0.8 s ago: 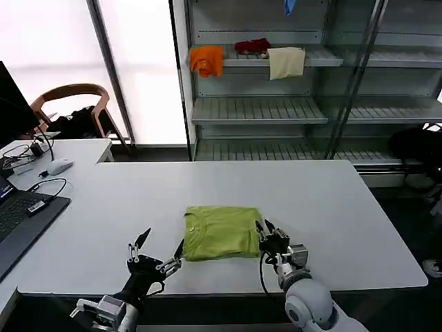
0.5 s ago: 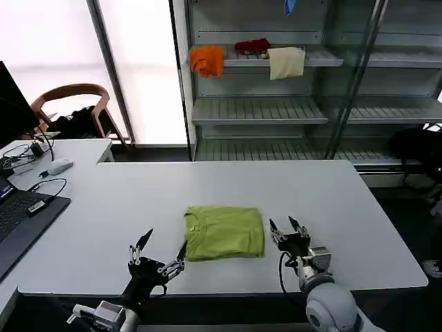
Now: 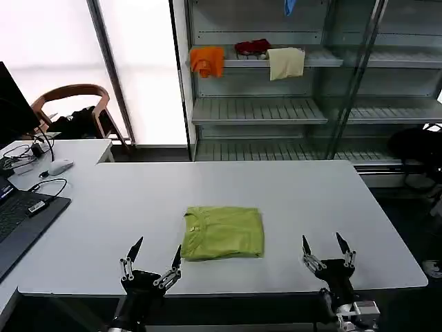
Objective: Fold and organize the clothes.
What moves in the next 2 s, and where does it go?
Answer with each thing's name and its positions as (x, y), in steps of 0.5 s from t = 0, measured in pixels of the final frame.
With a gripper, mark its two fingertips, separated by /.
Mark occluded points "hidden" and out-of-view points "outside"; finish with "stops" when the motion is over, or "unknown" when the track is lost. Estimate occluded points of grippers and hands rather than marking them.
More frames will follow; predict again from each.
robot's left gripper: (151, 236)/(182, 243) (137, 253)/(169, 257) (133, 260)/(165, 263) (129, 257)/(161, 259) (118, 254)/(149, 255)
robot's right gripper: (298, 228)/(326, 225) (319, 254)/(350, 252) (321, 262)/(354, 260) stops

